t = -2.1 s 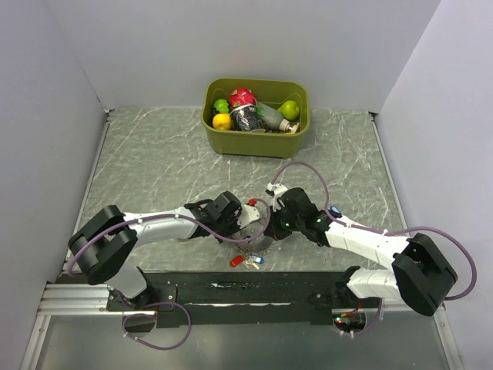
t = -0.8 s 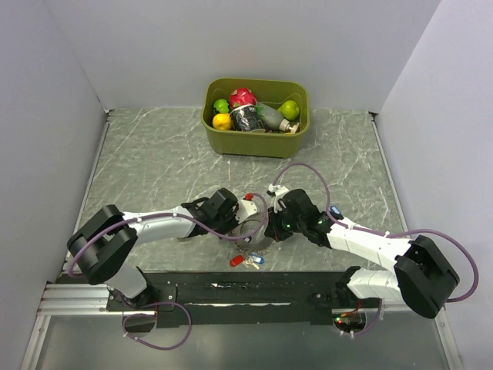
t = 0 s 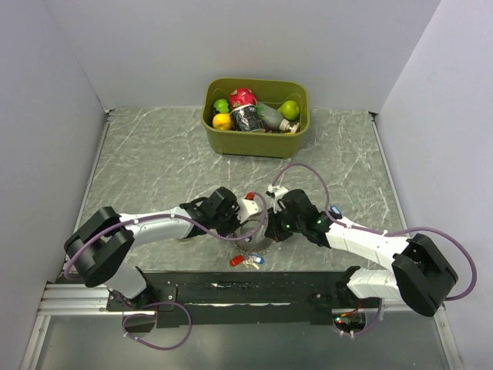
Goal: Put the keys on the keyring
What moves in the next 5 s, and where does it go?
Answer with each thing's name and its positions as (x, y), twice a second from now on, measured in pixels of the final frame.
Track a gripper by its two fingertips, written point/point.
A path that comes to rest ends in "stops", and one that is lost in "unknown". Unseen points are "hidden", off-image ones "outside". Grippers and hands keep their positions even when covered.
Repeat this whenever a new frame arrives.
key with blue tag: (256, 261) (256, 259) (256, 258) (247, 258) (239, 258) hidden hidden hidden (243, 269) hidden (250, 268)
robot's left gripper: (233, 225)/(235, 229) (236, 225)/(236, 225) (237, 215)/(237, 215) (240, 219)/(240, 219) (246, 222)/(246, 222) (247, 225)/(247, 225) (247, 226)/(247, 226) (246, 227)/(246, 227) (245, 221)/(246, 225) (236, 204)/(242, 223) (244, 212)/(247, 229)
robot's right gripper: (266, 234)/(266, 234) (266, 234)/(266, 234) (261, 228)/(267, 221) (256, 236)/(259, 219) (250, 239)/(251, 226) (248, 227)/(250, 217) (246, 226)/(247, 221) (247, 226)/(247, 225) (249, 222)/(249, 222) (252, 219)/(252, 219) (262, 218)/(262, 218)

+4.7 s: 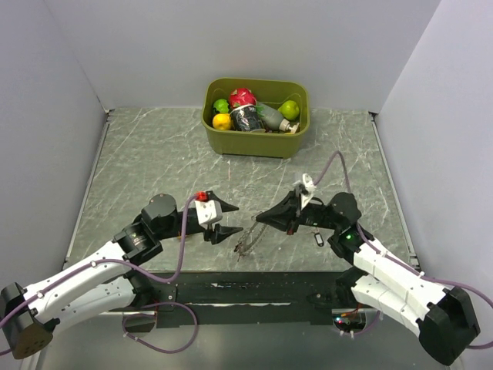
large metal keyring disc: (250, 234) (257, 238) (260, 243) (260, 243) (260, 243) (261, 241) (264, 240) (262, 241) (258, 239) stops
key with red tag: (239, 254) (247, 268) (251, 274) (251, 274) (252, 274) (258, 273) (240, 255) (246, 259) (246, 262) (245, 265) (245, 266)
key with blue tag: hidden (250, 268) hidden hidden hidden (255, 275) hidden hidden hidden hidden (240, 265)
robot's left gripper: (238, 209)/(243, 227) (247, 214)/(249, 229) (254, 221)/(253, 235) (257, 223)/(257, 237) (259, 226)/(259, 229) (259, 228)/(259, 228) (267, 225)/(267, 225) (265, 225)/(265, 225) (262, 224)/(262, 224) (256, 225)/(256, 225) (251, 220)/(252, 235)
robot's right gripper: (256, 217)/(256, 217) (262, 222)/(262, 222) (263, 228)/(263, 228) (263, 227)/(263, 227) (262, 227)/(262, 227) (262, 228)/(262, 228) (263, 229)/(263, 229) (263, 229)/(263, 229) (263, 227)/(263, 227) (262, 224)/(262, 224) (262, 223)/(262, 223)

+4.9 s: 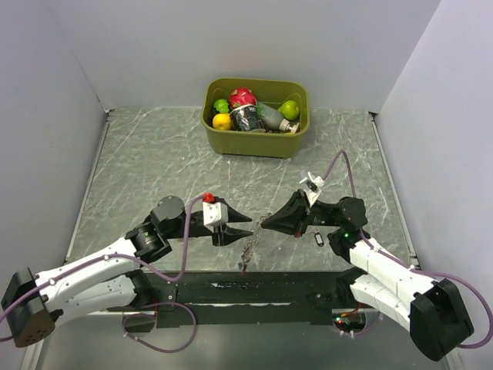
large metal keyring disc: (255, 237) (259, 232) (260, 233) (263, 235) (257, 235) (253, 254) (250, 268) (249, 265) (251, 272) (254, 266) (258, 252)
key with red tag: (244, 267) (250, 261) (252, 265) (242, 247) (242, 256) (249, 285) (240, 293) (237, 287) (233, 291) (236, 284) (243, 270)
key with blue tag: (240, 265) hidden hidden hidden (246, 256) (253, 283) hidden hidden hidden hidden hidden
robot's left gripper: (251, 220)/(253, 232) (257, 226)/(257, 238) (260, 225)/(260, 232) (261, 227)/(261, 227) (258, 230)/(258, 230) (250, 249)/(250, 249) (248, 258)/(248, 258) (247, 261)/(247, 261) (245, 266)/(245, 266) (245, 265)/(245, 265) (255, 240)/(255, 240)
robot's right gripper: (262, 223)/(262, 223) (262, 223)/(262, 223) (263, 224)/(263, 224) (263, 226)/(263, 226) (267, 232)/(264, 214) (266, 237)/(260, 222) (262, 237)/(256, 227) (261, 245)/(254, 227) (251, 258)/(242, 240) (248, 259)/(241, 244) (255, 235)/(255, 234)

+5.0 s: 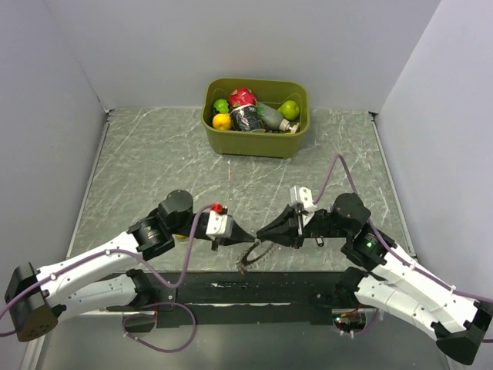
large metal keyring disc: (258, 251) (256, 243) (255, 240) (256, 237) (256, 238) (255, 236) (256, 240) (250, 240) (250, 241) (254, 253) (253, 246)
key with red tag: (243, 270) (259, 273) (262, 272) (251, 262) (249, 264) (261, 261) (251, 270) (229, 269) (231, 266) (244, 287) (242, 280)
key with blue tag: hidden (258, 275) hidden hidden hidden hidden hidden (228, 273) hidden (240, 289) hidden
robot's left gripper: (255, 240)/(255, 240) (258, 230)/(258, 230) (257, 229)/(257, 229) (257, 228)/(257, 228) (256, 231)/(256, 231) (255, 231)/(255, 231) (256, 231)/(256, 231) (255, 228)/(255, 231) (241, 209)/(244, 229) (253, 233)/(252, 241) (258, 231)/(257, 240)
robot's right gripper: (255, 235)/(255, 234) (253, 238)/(253, 238) (261, 239)/(261, 239) (262, 236)/(262, 236) (265, 224)/(265, 224) (265, 243)/(269, 221) (256, 238)/(257, 228) (256, 230)/(256, 230) (260, 233)/(260, 233) (263, 240)/(263, 240) (261, 235)/(261, 235)

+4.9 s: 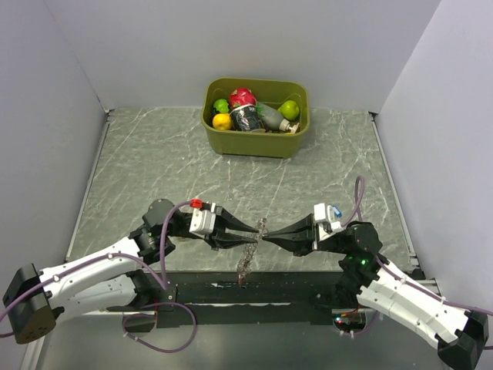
large metal keyring disc: (253, 247) (254, 243) (256, 240) (258, 236) (260, 236) (261, 235) (261, 237) (259, 239) (257, 242) (255, 241) (252, 238)
key with red tag: (241, 281) (248, 275) (255, 270) (262, 265) (263, 264) (263, 263) (262, 265) (260, 268) (258, 272) (252, 269) (245, 265)
robot's left gripper: (258, 232)/(257, 240) (261, 229)/(260, 237) (263, 227)/(262, 239) (268, 228)/(267, 235) (261, 222)/(261, 235) (262, 224)/(261, 234) (264, 227)/(264, 227) (262, 220)/(262, 220) (259, 230)/(259, 230) (259, 231)/(259, 231) (256, 222)/(257, 227)
robot's right gripper: (261, 235)/(261, 235) (262, 234)/(262, 234) (262, 232)/(262, 232) (261, 230)/(261, 230) (262, 229)/(262, 229) (262, 229)/(262, 229) (263, 228)/(263, 228) (264, 237)/(271, 211) (261, 233)/(265, 214) (258, 233)/(259, 229) (258, 227)/(258, 227)

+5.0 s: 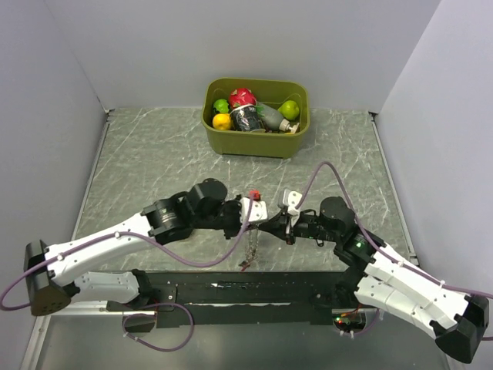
large metal keyring disc: (252, 237) (256, 237) (260, 236) (260, 236) (258, 236) (255, 232) (252, 228) (250, 229) (247, 228) (243, 229) (243, 229)
key with red tag: (244, 264) (250, 267) (255, 269) (255, 270) (252, 270) (248, 263) (243, 255) (244, 261) (246, 258) stops
robot's left gripper: (256, 219)/(257, 227) (250, 209)/(252, 223) (257, 216)/(256, 229) (261, 222)/(260, 228) (261, 225)/(261, 228) (261, 225)/(261, 225) (258, 223)/(258, 223) (248, 220)/(248, 220) (247, 219)/(247, 219) (244, 222)/(244, 222) (242, 221)/(242, 221)
robot's right gripper: (258, 226)/(258, 226) (262, 223)/(262, 223) (264, 223)/(264, 223) (263, 225)/(263, 225) (261, 225)/(261, 225) (260, 224)/(260, 224) (265, 231)/(273, 204) (285, 200)/(307, 195) (282, 204)/(308, 202) (293, 223)/(318, 221) (305, 229)/(315, 230)

